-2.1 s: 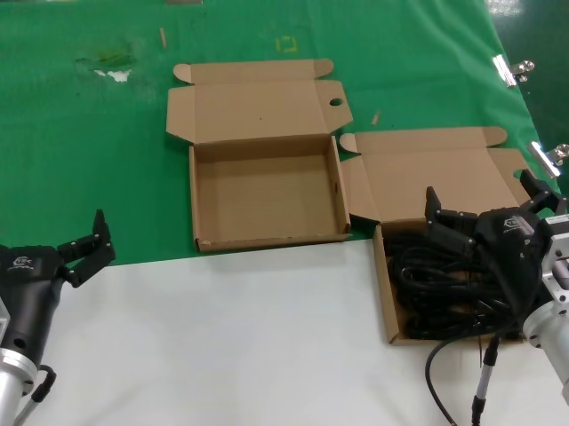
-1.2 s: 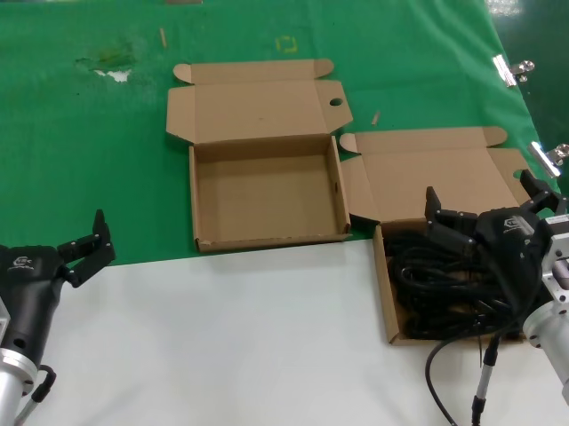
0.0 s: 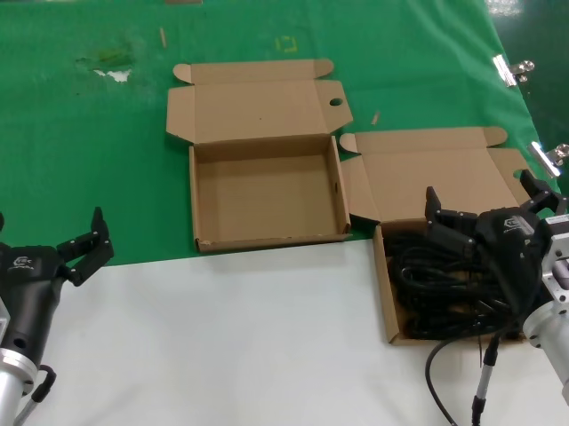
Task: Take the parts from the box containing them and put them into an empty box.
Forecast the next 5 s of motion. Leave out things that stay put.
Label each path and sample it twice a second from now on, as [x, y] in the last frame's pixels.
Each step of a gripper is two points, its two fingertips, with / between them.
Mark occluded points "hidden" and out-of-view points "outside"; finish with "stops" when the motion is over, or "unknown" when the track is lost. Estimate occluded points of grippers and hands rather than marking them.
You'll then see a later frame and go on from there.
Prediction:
bundled black power cord: [466, 289] [466, 289] [466, 289] [466, 289] [466, 289] [466, 289] [466, 289] [466, 289] [465, 292] [464, 268] [453, 211]
robot's left gripper: outside/[97, 210] [13, 204]/[86, 204] [30, 200]/[72, 200] [46, 197]/[58, 197] stops
robot's right gripper: [432, 191]/[522, 175] [429, 188]/[520, 170] [422, 186]/[512, 149] [437, 253]/[494, 175] [502, 320]/[522, 232] [510, 346]/[519, 258] [514, 343]/[521, 269] [509, 324]/[513, 280] [506, 307]/[508, 288] [508, 283]/[509, 275] [493, 217]/[495, 209]

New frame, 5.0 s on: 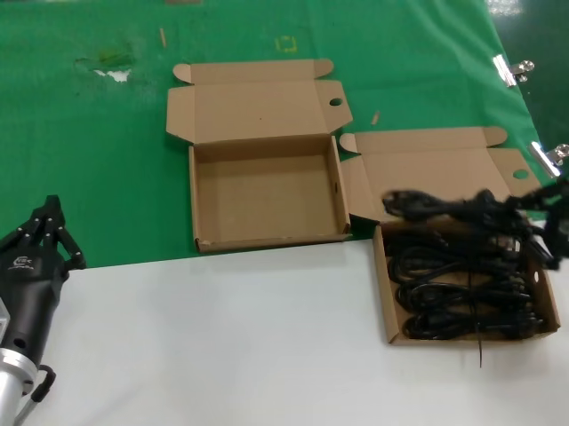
bundled black power cord: [453, 211] [342, 188] [275, 187] [278, 186] [282, 184] [280, 194] [279, 200] stops
robot's left gripper: [49, 197]/[55, 197] [49, 197]/[55, 197] [49, 197]/[55, 197] [49, 197]/[55, 197] [49, 197]/[55, 197] [49, 197]/[55, 197] [49, 197]/[55, 197] [49, 197]/[55, 197] [45, 197]/[59, 197] [33, 199]/[70, 199] [11, 205]/[88, 205]
robot's right gripper: [493, 217]/[495, 209] [381, 193]/[383, 185] [310, 191]/[312, 183] [315, 190]/[317, 184] [313, 186]/[315, 179] [304, 191]/[309, 172] [309, 198]/[321, 161] [331, 199]/[360, 133] [330, 202]/[370, 128] [330, 195]/[385, 127] [343, 188]/[412, 131]

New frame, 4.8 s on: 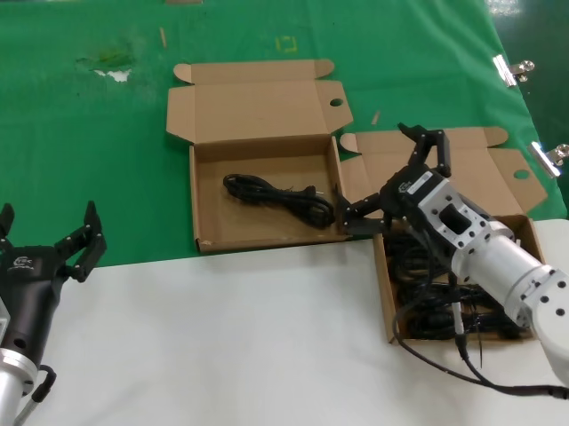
robot's left gripper: [19, 202]/[81, 202] [1, 209]/[94, 208] outside/[98, 211] stops
robot's right gripper: [336, 191]/[400, 129] [356, 185]/[432, 136] [386, 183]/[471, 150] [423, 186]/[513, 169] stops

